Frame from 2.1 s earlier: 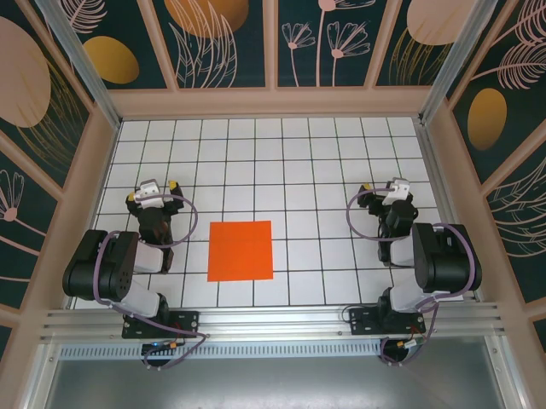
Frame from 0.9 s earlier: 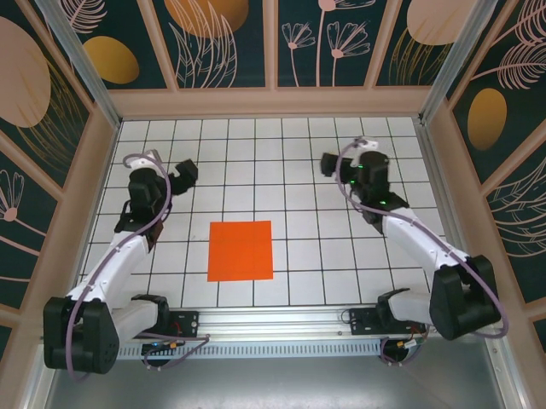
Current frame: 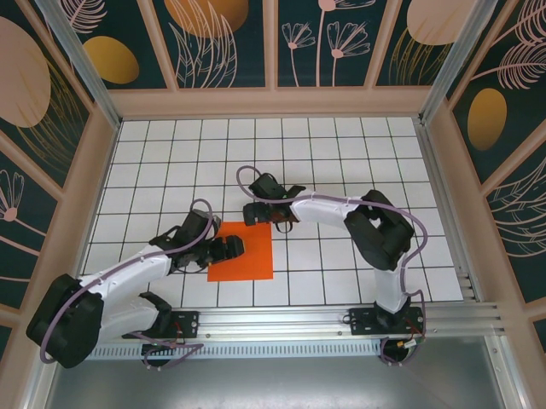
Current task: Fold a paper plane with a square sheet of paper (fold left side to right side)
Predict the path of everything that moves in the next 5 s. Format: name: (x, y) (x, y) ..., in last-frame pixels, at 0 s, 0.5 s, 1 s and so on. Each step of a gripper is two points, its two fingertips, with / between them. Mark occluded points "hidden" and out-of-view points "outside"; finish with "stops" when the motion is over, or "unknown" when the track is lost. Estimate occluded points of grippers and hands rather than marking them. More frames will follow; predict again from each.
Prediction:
orange paper sheet: (241, 251) (244, 251) (245, 250) (259, 240) (283, 216) (291, 195) (296, 183) (296, 186) (284, 215) (276, 226) (273, 226)
robot's left gripper: (221, 256)/(241, 249) (223, 260)/(243, 253) (224, 259)/(243, 252) (219, 240)/(241, 232) (230, 189)/(255, 188) (255, 164)/(273, 180) (272, 172)/(280, 191) (278, 190)/(278, 190) (267, 220)/(268, 220) (258, 232)/(258, 232) (257, 230)/(257, 230)
robot's right gripper: (252, 216)/(279, 212) (247, 230)/(274, 223) (248, 237)/(262, 234) (263, 233)/(268, 233) (296, 191)/(300, 190) (301, 171)/(303, 168) (305, 181)/(306, 177) (310, 175)/(315, 167) (318, 181)/(340, 178) (315, 199)/(328, 201) (287, 214)/(298, 215)

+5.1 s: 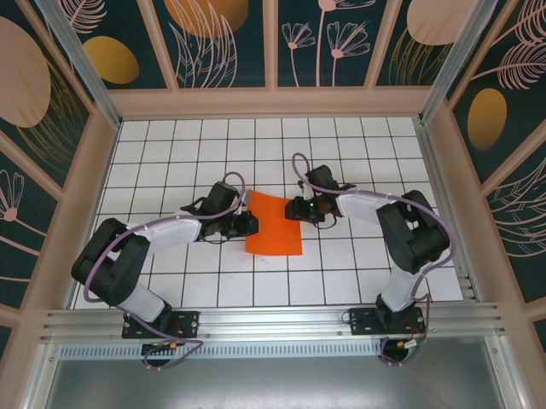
orange paper sheet: (273, 225) (278, 224) (282, 224) stops
robot's left gripper: (256, 229)/(259, 228) (260, 224)/(270, 222) (269, 225)/(281, 222) (270, 226)/(281, 222) (270, 226)/(281, 222) (267, 225)/(280, 221) (257, 222)/(273, 219) (266, 227)/(277, 225) stops
robot's right gripper: (287, 215)/(297, 217) (287, 217)/(297, 218) (286, 215)/(296, 217) (289, 202)/(300, 207) (279, 207)/(287, 212) (283, 208)/(283, 209) (294, 212)/(294, 212) (296, 215)/(298, 216) (304, 206)/(312, 209) stops

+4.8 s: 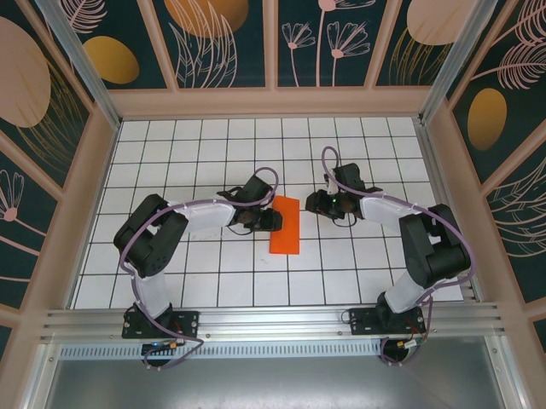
robot's left gripper: (268, 226)/(279, 226) (269, 226)/(279, 226) (269, 226)/(279, 226) (269, 226)/(279, 226) (268, 226)/(279, 226) (268, 226)/(279, 226) (264, 215)/(280, 216) (283, 216)/(292, 215) (276, 231)/(284, 231) (271, 235)/(279, 235) (274, 217)/(281, 216)
robot's right gripper: (308, 206)/(317, 209) (308, 207)/(317, 210) (305, 208)/(314, 211) (300, 210)/(306, 212) (294, 222)/(297, 223) stops

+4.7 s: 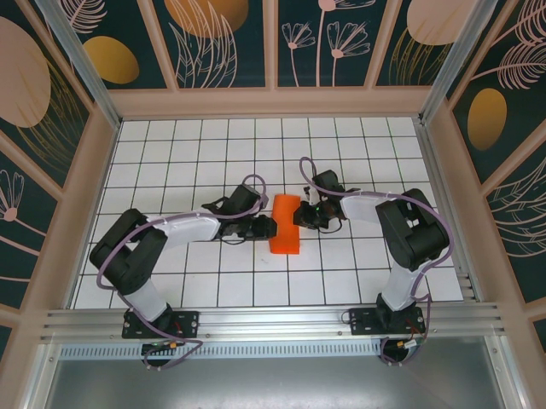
robot's left gripper: (267, 232)/(275, 232) (279, 216)/(285, 216) (272, 217)/(279, 216) (262, 210)/(269, 209) (275, 209)/(281, 208) (276, 216)/(282, 215) (277, 216)/(283, 215) (278, 216)/(283, 215) (279, 223)/(285, 223) (283, 233)/(288, 234) (282, 235)/(288, 236)
robot's right gripper: (294, 223)/(297, 224) (294, 223)/(297, 224) (294, 223)/(297, 224) (294, 223)/(297, 224) (294, 223)/(297, 224) (294, 223)/(297, 223) (297, 206)/(299, 206) (288, 205)/(290, 206) stops

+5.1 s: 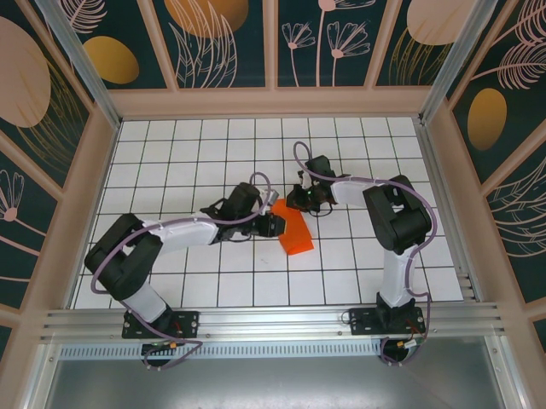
orange paper sheet: (292, 226) (292, 226) (289, 225) (285, 225) (281, 224) stops
robot's left gripper: (279, 227)/(285, 227) (280, 219)/(284, 219) (277, 218)/(282, 217) (266, 210)/(273, 209) (265, 209)/(269, 208) (277, 201)/(281, 200) (271, 201)/(275, 201) (260, 196)/(264, 195) (275, 197)/(279, 196) (273, 197)/(278, 196) (255, 194)/(260, 194)

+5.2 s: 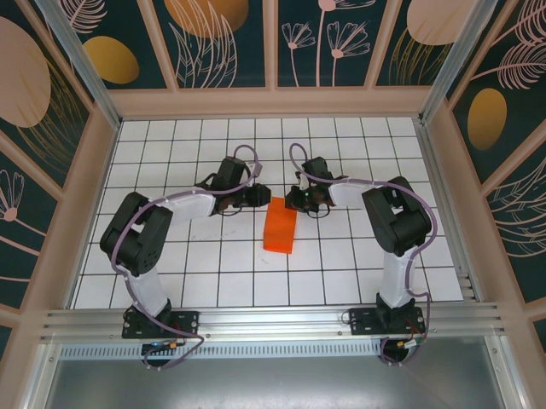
robot's left gripper: (265, 197)/(270, 197) (273, 222)/(278, 221) (272, 222)/(277, 222) (272, 222)/(277, 221) (273, 223)/(278, 223) (273, 231)/(278, 232) (271, 238)/(276, 239) (271, 245)/(275, 247) (269, 255)/(274, 257) (265, 225)/(274, 226) (267, 228)/(274, 226)
robot's right gripper: (287, 207)/(289, 207) (287, 207)/(289, 207) (287, 208)/(288, 209) (279, 205)/(280, 206) (277, 206)/(278, 206) (277, 206)/(278, 207) (277, 206)/(278, 207) (276, 206)/(278, 207) (276, 206)/(278, 207) (274, 200)/(281, 201) (292, 207)/(302, 209)

